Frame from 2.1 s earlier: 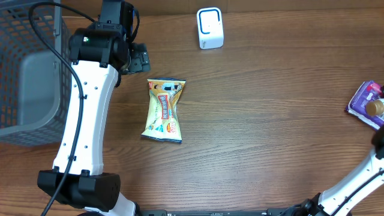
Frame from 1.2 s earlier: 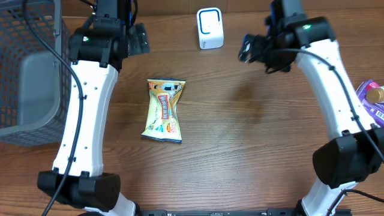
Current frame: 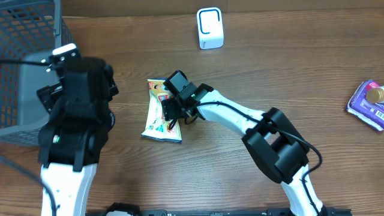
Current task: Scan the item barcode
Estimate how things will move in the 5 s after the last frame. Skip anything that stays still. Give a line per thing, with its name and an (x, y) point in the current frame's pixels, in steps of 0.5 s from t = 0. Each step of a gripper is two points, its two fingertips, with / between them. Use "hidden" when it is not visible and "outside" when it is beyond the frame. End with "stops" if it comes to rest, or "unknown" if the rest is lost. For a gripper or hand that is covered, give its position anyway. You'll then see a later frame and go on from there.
yellow and white snack bag: (163, 110) (167, 116) (227, 107) (215, 101) (215, 115) (218, 123) (211, 127) (205, 130) (205, 130) (205, 130) (229, 101)
robot's left gripper: (52, 88)/(93, 73) (67, 84)/(104, 73) (91, 83)/(126, 75) (113, 96)/(145, 90) (120, 106)/(150, 99) (123, 107)/(153, 99) (124, 108)/(154, 99) (125, 108)/(154, 99) (125, 107)/(154, 98) (124, 110)/(154, 101) (124, 110)/(154, 102)
robot's right gripper: (165, 112)/(182, 109) (172, 117)/(173, 117) (232, 107)/(233, 107) (212, 102)/(212, 102) (214, 119)/(214, 119) (219, 131)/(219, 131) (215, 120)/(220, 128) (236, 107)/(242, 116) (223, 95)/(240, 109) (223, 111)/(236, 116) (218, 127)/(218, 127)

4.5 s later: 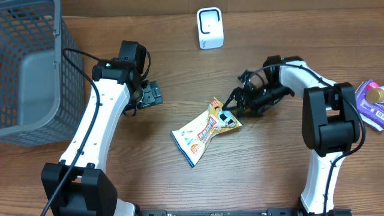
yellow and white snack bag: (205, 130) (229, 101) (253, 72) (260, 63) (243, 87) (233, 101) stops
robot's left gripper: (124, 110)/(154, 101) (124, 110)/(154, 102) (122, 107)/(152, 98) (111, 101)/(141, 92) (78, 113)/(105, 95) (95, 105)/(122, 90) (147, 91)/(176, 89) (167, 83)/(196, 86) (167, 83)/(196, 85) (165, 83)/(194, 85) (163, 82)/(193, 85)
robot's right gripper: (223, 111)/(236, 116) (218, 127)/(218, 127) (258, 65)/(258, 65) (234, 88)/(234, 88) (208, 130)/(225, 118) (199, 118)/(229, 112) (240, 90)/(264, 104) (250, 87)/(250, 87) (229, 99)/(229, 99) (230, 113)/(230, 113) (233, 117)/(233, 117)

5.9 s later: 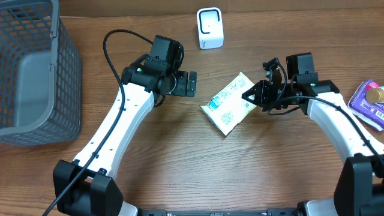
yellow and white snack bag: (232, 103) (232, 103) (232, 103) (228, 108) (219, 120) (235, 142) (242, 129) (243, 127) (242, 126) (241, 125) (239, 127)
robot's left gripper: (162, 82)/(191, 84) (163, 82)/(192, 84) (160, 80)/(190, 81) (139, 80)/(168, 77) (138, 80)/(168, 77) (138, 82)/(168, 79) (138, 81)/(168, 78) (138, 81)/(168, 78) (135, 81)/(165, 78) stops
robot's right gripper: (243, 96)/(244, 97) (257, 100)/(275, 119) (237, 99)/(247, 107) (210, 102)/(210, 102) (204, 123)/(204, 123) (218, 159)/(218, 159) (208, 123)/(212, 121) (240, 104)/(242, 104) (269, 109)/(269, 109) (245, 98)/(250, 99) (255, 104)/(275, 110)

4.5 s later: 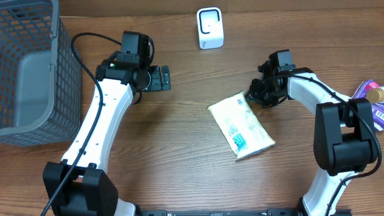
yellow and white snack bag: (241, 125) (239, 127) (239, 127) (234, 127) (229, 128) (216, 128) (213, 127) (215, 126) (217, 125) stops
robot's left gripper: (135, 83)/(165, 80) (135, 84)/(165, 81) (135, 86)/(165, 83) (135, 88)/(164, 85) (135, 88)/(164, 85) (134, 88)/(164, 85) (136, 88)/(165, 85) (170, 95)/(170, 95) (199, 124)/(199, 124) (203, 127)/(203, 127) (203, 126)/(203, 126)
robot's right gripper: (245, 98)/(250, 99) (255, 104)/(275, 110) (248, 113)/(262, 116) (232, 124)/(243, 124) (228, 124)/(239, 125) (223, 126)/(226, 128) (222, 130)/(222, 130) (226, 127)/(226, 127) (226, 127)/(226, 127) (219, 119)/(227, 127) (211, 133)/(215, 134)

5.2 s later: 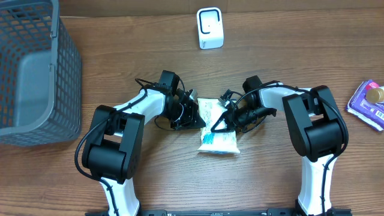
yellow and white snack bag: (218, 126) (219, 123) (220, 121) (221, 120) (222, 120) (224, 117) (226, 112) (232, 96) (242, 88) (253, 50) hidden
robot's left gripper: (204, 126)/(204, 126) (203, 126)/(203, 126) (204, 116)/(204, 116) (204, 116)/(204, 116) (205, 116)/(205, 116) (209, 117)/(209, 117) (208, 115)/(213, 111) (206, 111)/(225, 99) (167, 78)/(192, 69) (161, 69)/(187, 63) (158, 68)/(185, 62)
robot's right gripper: (213, 133)/(216, 133) (225, 110)/(234, 121) (227, 109)/(236, 122) (232, 123)/(236, 131) (230, 119)/(234, 130) (229, 127)/(229, 127) (230, 119)/(230, 119) (238, 99)/(238, 99) (249, 91)/(249, 91) (260, 54)/(260, 54) outside

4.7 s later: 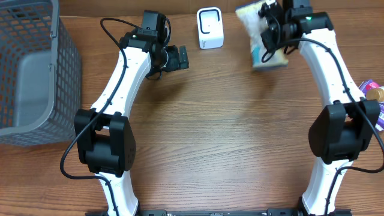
yellow and white snack bag: (262, 35) hidden (255, 1) (245, 3) (231, 8) (228, 12) (230, 14) (303, 60) (362, 99) (348, 97) (331, 89)
gold-capped bottle: (376, 95) (376, 95) (376, 95) (376, 95) (376, 95) (376, 95) (376, 95) hidden hidden hidden (380, 103)
robot's left gripper: (159, 68)/(185, 63) (158, 68)/(184, 62) (157, 68)/(184, 62) (157, 68)/(184, 62) (157, 68)/(184, 62) (157, 68)/(184, 62) (157, 68)/(184, 62) (157, 68)/(184, 62) (157, 68)/(184, 62) (157, 68)/(184, 62) (159, 59)/(185, 53)
robot's right gripper: (269, 35)/(269, 35) outside outside outside (231, 12)/(231, 12) (232, 21)/(232, 21) (233, 20)/(233, 20) (292, 0)/(292, 0) (374, 84)/(374, 84) (365, 86)/outside outside

